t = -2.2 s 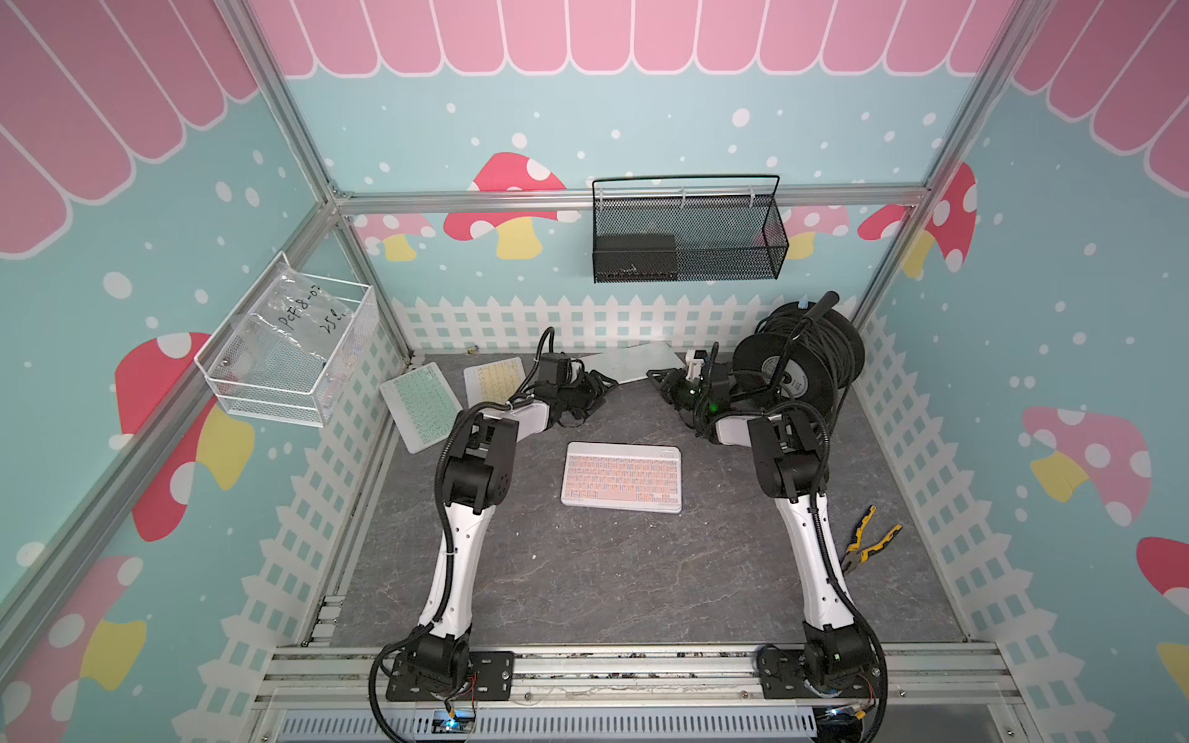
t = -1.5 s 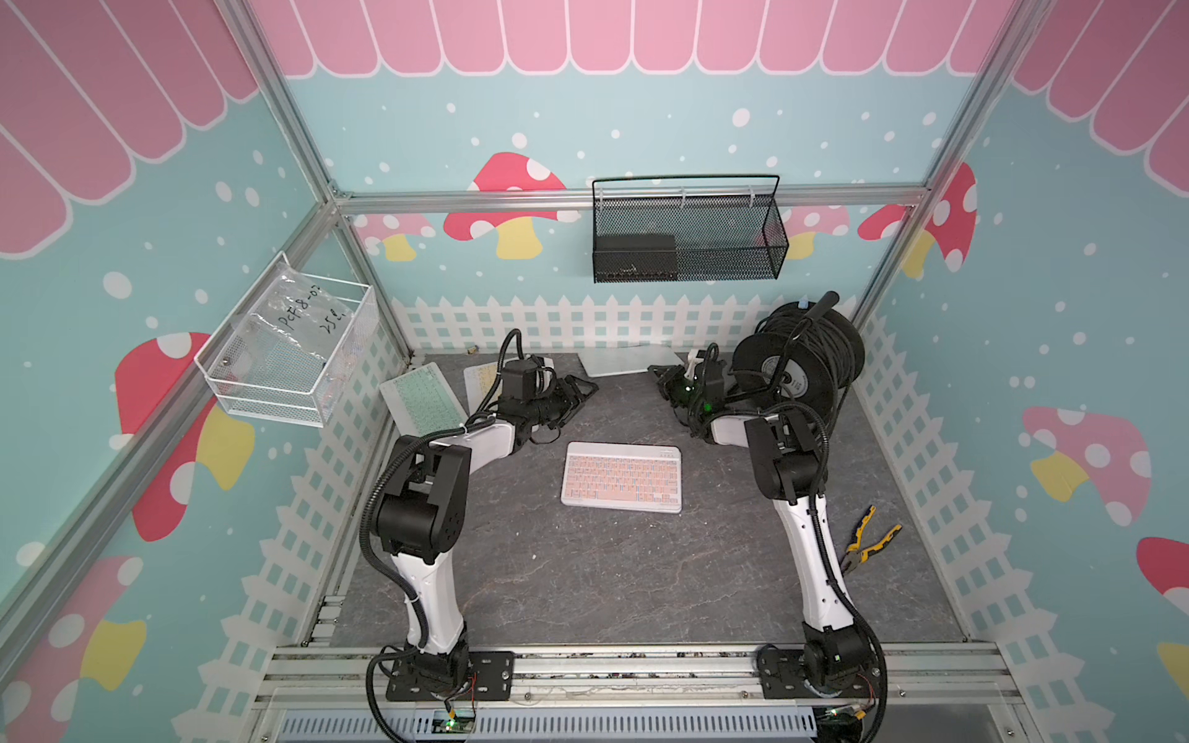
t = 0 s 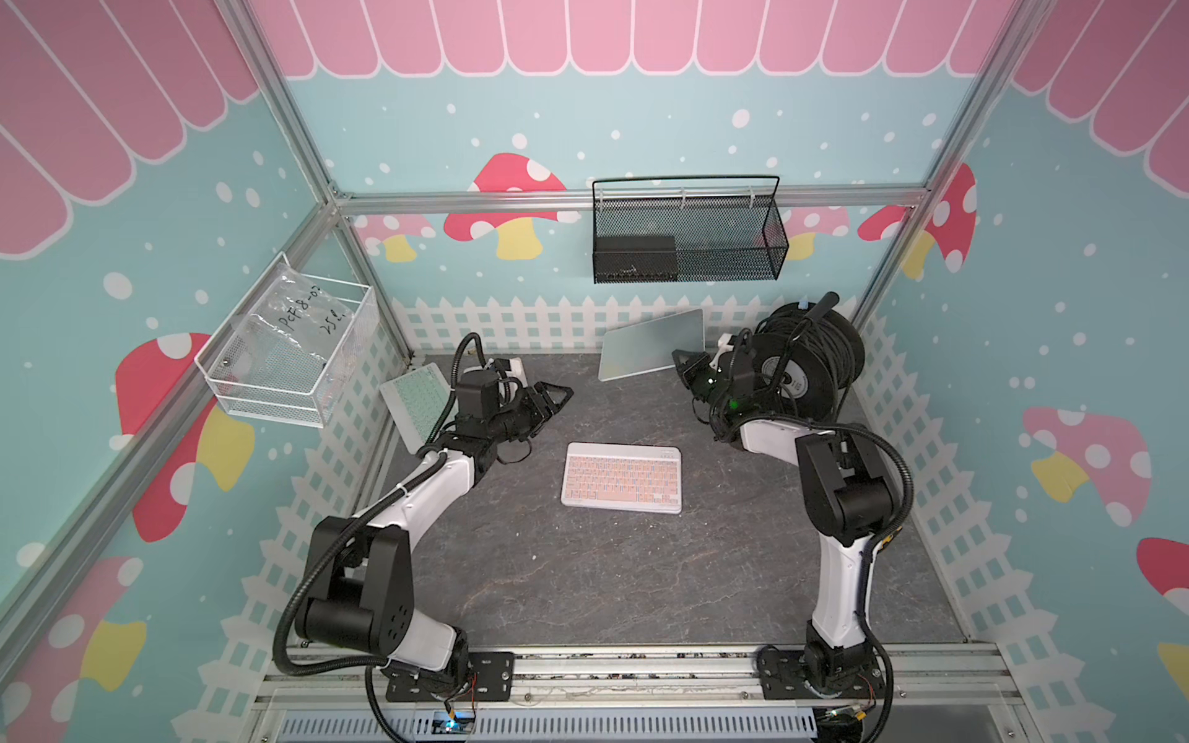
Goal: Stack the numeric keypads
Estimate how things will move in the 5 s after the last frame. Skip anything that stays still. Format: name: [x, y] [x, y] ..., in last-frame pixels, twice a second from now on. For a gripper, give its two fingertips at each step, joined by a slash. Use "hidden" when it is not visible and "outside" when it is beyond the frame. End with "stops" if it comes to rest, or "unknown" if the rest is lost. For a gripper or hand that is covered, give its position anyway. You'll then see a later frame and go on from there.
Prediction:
white keypad: [652, 345] [644, 383] [690, 412] [707, 434] [683, 434] [667, 431] [670, 431] [665, 434] [644, 417] [617, 388] [611, 395]
robot's left gripper: [557, 406]/[572, 391] [543, 430]/[565, 415] [540, 434]/[565, 417] [557, 431]/[584, 414] [582, 437]/[606, 420] [606, 435]/[626, 423] [617, 425]/[626, 418] [621, 423]/[625, 419] [621, 411]/[623, 408] [575, 360]/[577, 357] [568, 371]/[571, 368]
robot's right gripper: [675, 351]/[676, 354] [666, 383]/[668, 384] [697, 413]/[701, 412] [697, 450]/[699, 448] [652, 462]/[654, 460] [651, 458]/[652, 456] [652, 455]/[653, 453] [647, 455]/[651, 451] [635, 454]/[652, 438] [633, 436]/[657, 417] [680, 305]/[738, 290]

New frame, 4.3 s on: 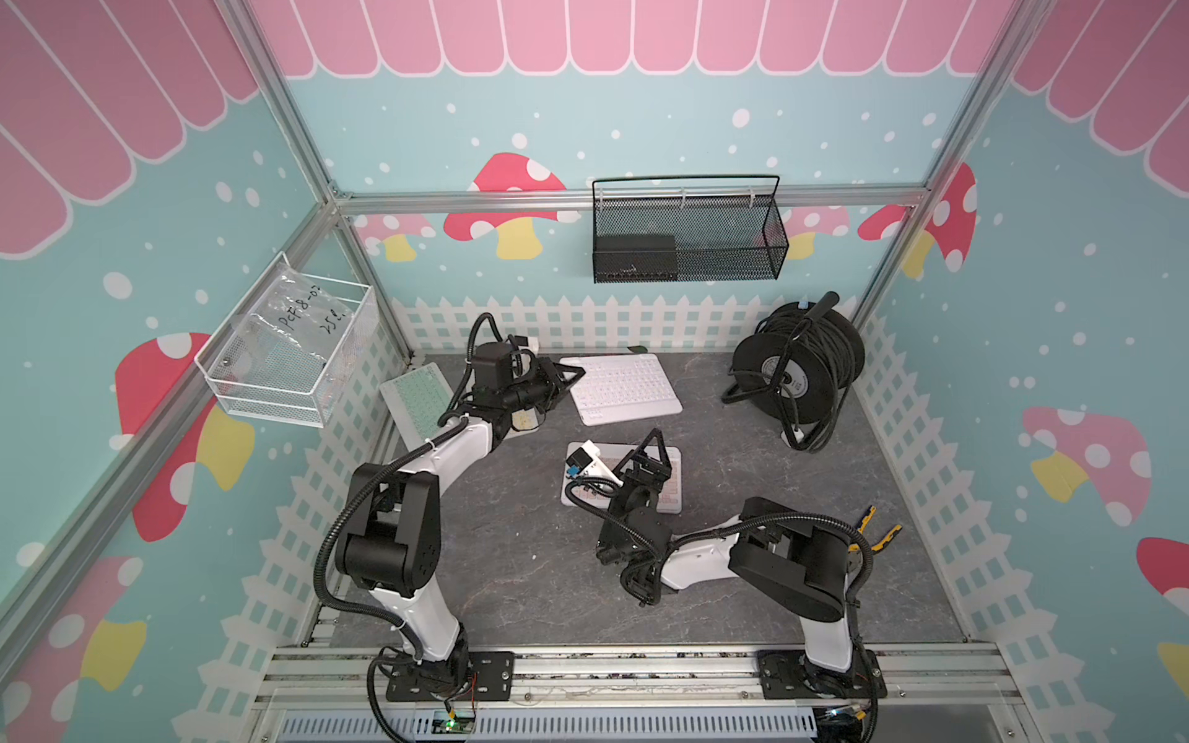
white keypad: [621, 388] [611, 386] [615, 419] [623, 450] [634, 461] [643, 468] [642, 473] [637, 470] [631, 467] stops
robot's left gripper: [583, 374]/[585, 371] [572, 369]/[574, 366] [574, 381]/[577, 378] [595, 428]/[598, 425] [601, 436]/[603, 432] [591, 443]/[594, 440] [587, 452]/[590, 448] [584, 442]/[588, 439] [579, 443]/[582, 441] [571, 440]/[575, 437] [568, 447]/[573, 443]
robot's right gripper: [635, 452]/[658, 431] [622, 349]/[664, 325] [679, 362]/[722, 350] [683, 463]/[715, 461] [677, 488]/[709, 491] [666, 488]/[701, 491] [666, 486]/[700, 489] [664, 485]/[695, 490] [659, 486]/[688, 493] [652, 475]/[683, 482] [651, 476]/[681, 484]

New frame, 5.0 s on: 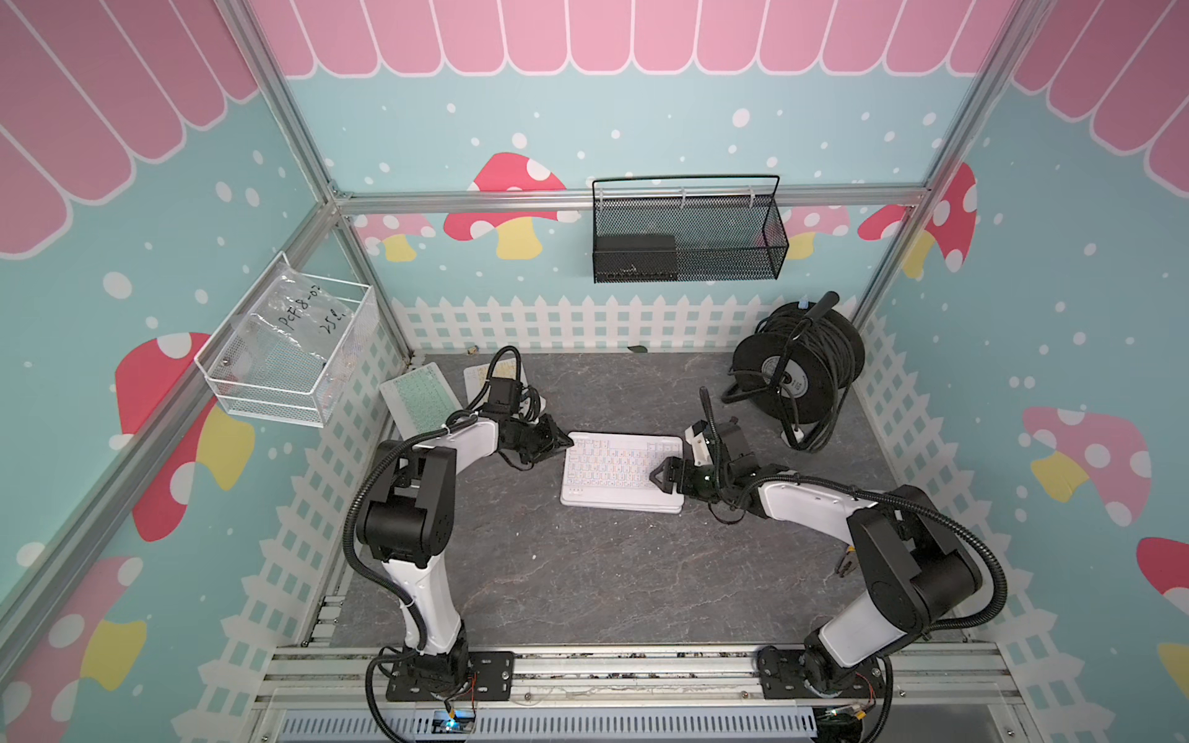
robot's left gripper: [568, 447]/[573, 443] [565, 450]/[573, 444] [564, 456]/[577, 446] [563, 457]/[580, 445] [553, 473]/[590, 456] [555, 487]/[593, 470] [564, 482]/[602, 466] [563, 477]/[601, 461] [562, 478]/[601, 462] [540, 465]/[580, 448] [464, 418]/[498, 392]
robot's right gripper: [651, 476]/[681, 484] [648, 478]/[679, 486] [647, 476]/[678, 485] [648, 477]/[680, 485] [649, 471]/[686, 479] [642, 481]/[680, 487] [642, 481]/[680, 488] [641, 480]/[679, 486] [638, 482]/[678, 487] [644, 465]/[687, 468] [620, 400]/[663, 400]

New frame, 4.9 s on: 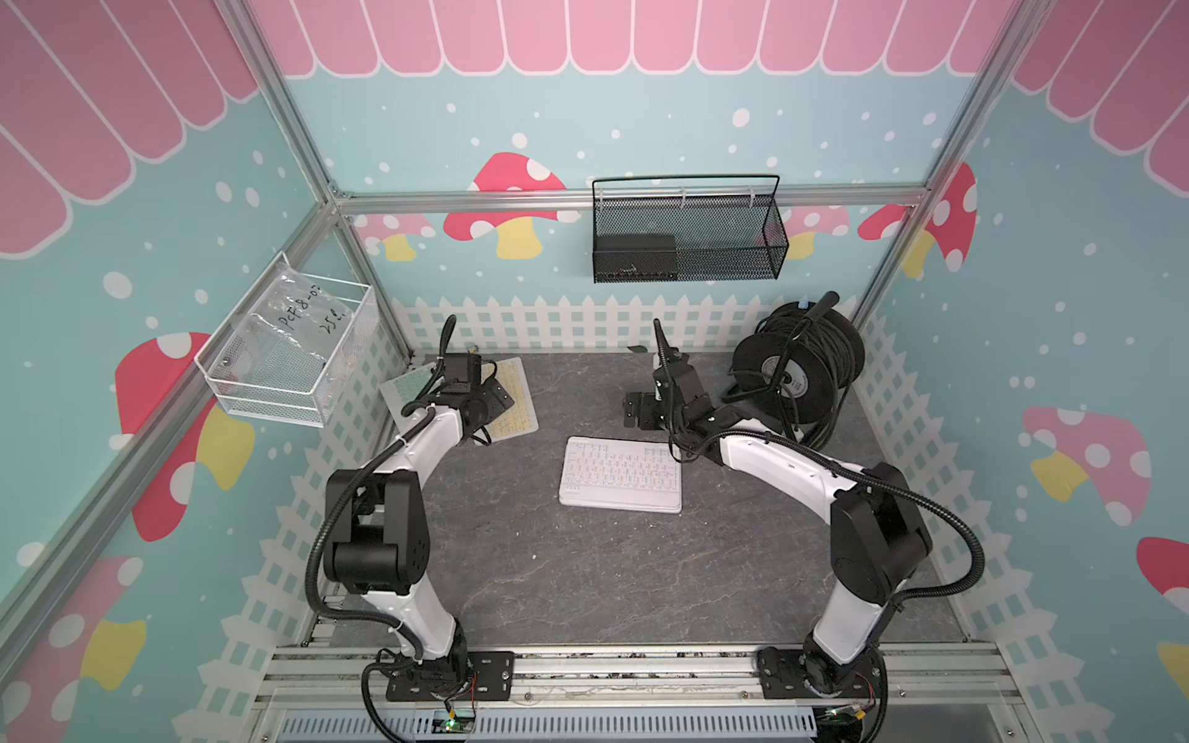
yellow keypad: [500, 399] [500, 399] [503, 399] [569, 399] [594, 401] [596, 401] [596, 401] [613, 401] [615, 400] [620, 393] [629, 378]
robot's left gripper: [466, 425]/[501, 398] [454, 403]/[483, 378] [470, 388]/[495, 362] [545, 373]/[571, 351] [519, 367]/[551, 345] [530, 431]/[561, 407] [556, 418]/[585, 395] [562, 405]/[592, 385] [565, 417]/[598, 399] [573, 408]/[598, 383] [603, 355]/[607, 328]
robot's right gripper: [624, 402]/[668, 402] [609, 406]/[650, 403] [612, 406]/[652, 403] [626, 419]/[665, 419] [626, 404]/[664, 398] [626, 382]/[659, 375] [618, 391]/[648, 386] [635, 397]/[665, 401] stops

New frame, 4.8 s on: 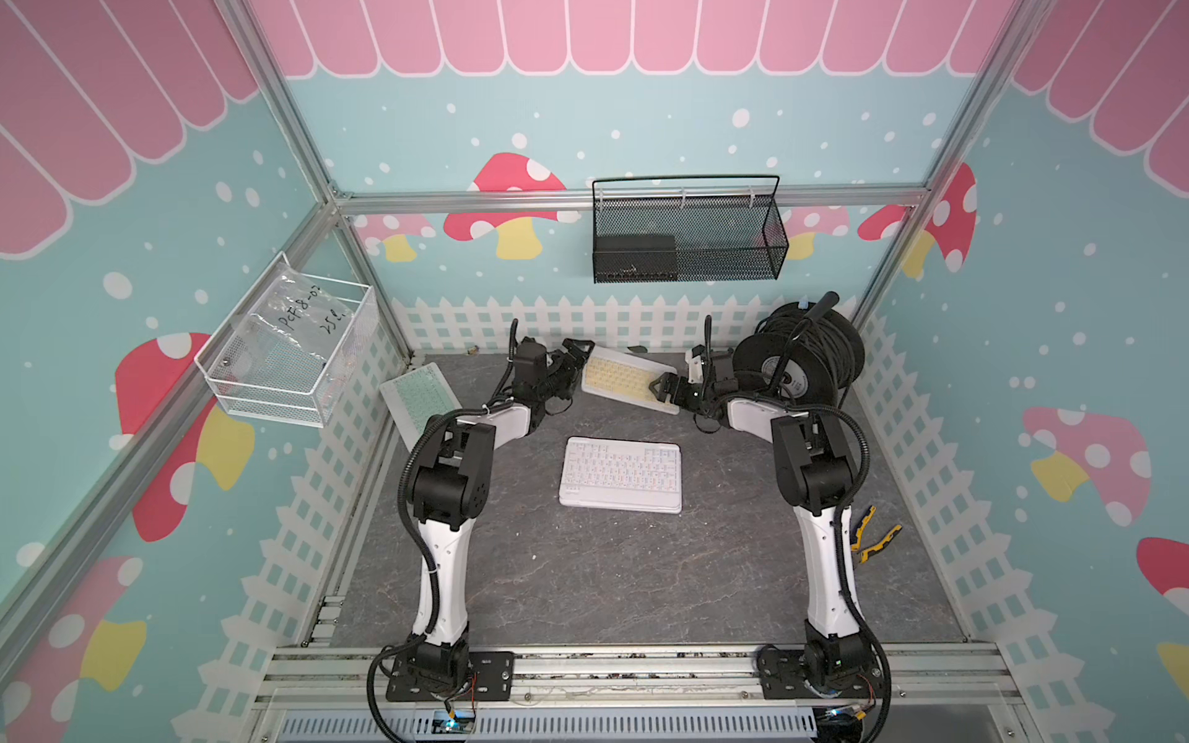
yellow keypad: [630, 379] [628, 375] [623, 375] [622, 380] [616, 372] [616, 373] [617, 370] [620, 418] [622, 467] stops
robot's left gripper: [583, 372]/[595, 343] [610, 362]/[608, 334] [607, 383]/[621, 362] [597, 394]/[607, 385] [599, 383]/[602, 381] [602, 377]/[603, 376] [598, 375]/[598, 374] [610, 458]/[611, 457] [602, 475]/[603, 474] stops
robot's right gripper: [649, 387]/[676, 397] [635, 394]/[658, 406] [635, 395]/[658, 407] [635, 395]/[657, 407] [636, 398]/[657, 411] [651, 399]/[669, 417] [668, 380]/[685, 396] [682, 446]/[705, 461] [669, 470]/[697, 483] [663, 472]/[693, 484] [654, 471]/[684, 482]

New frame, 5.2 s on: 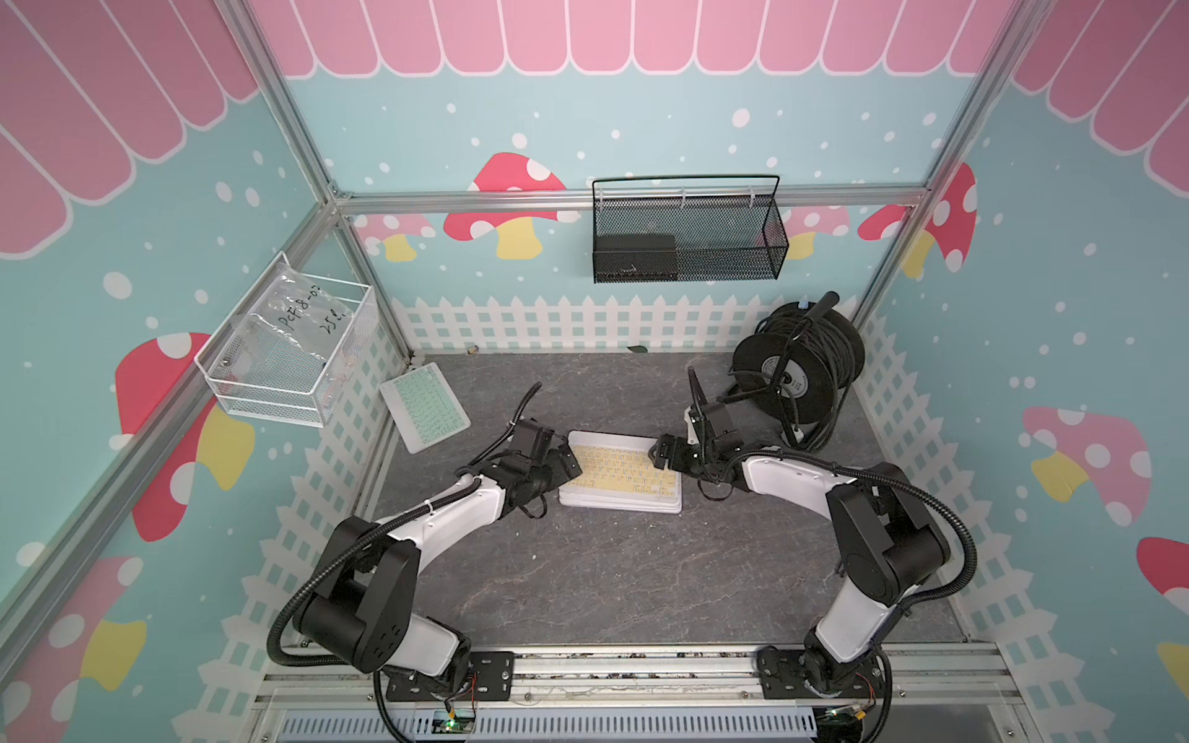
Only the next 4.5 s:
robot's left gripper: [601, 485]/[604, 481] [596, 492]/[600, 487] [594, 491]/[597, 485] [594, 491]/[599, 482] [597, 498]/[607, 483] [585, 478]/[607, 458] [537, 483]/[575, 464] [553, 485]/[592, 470] [562, 482]/[603, 470] [564, 483]/[605, 472]

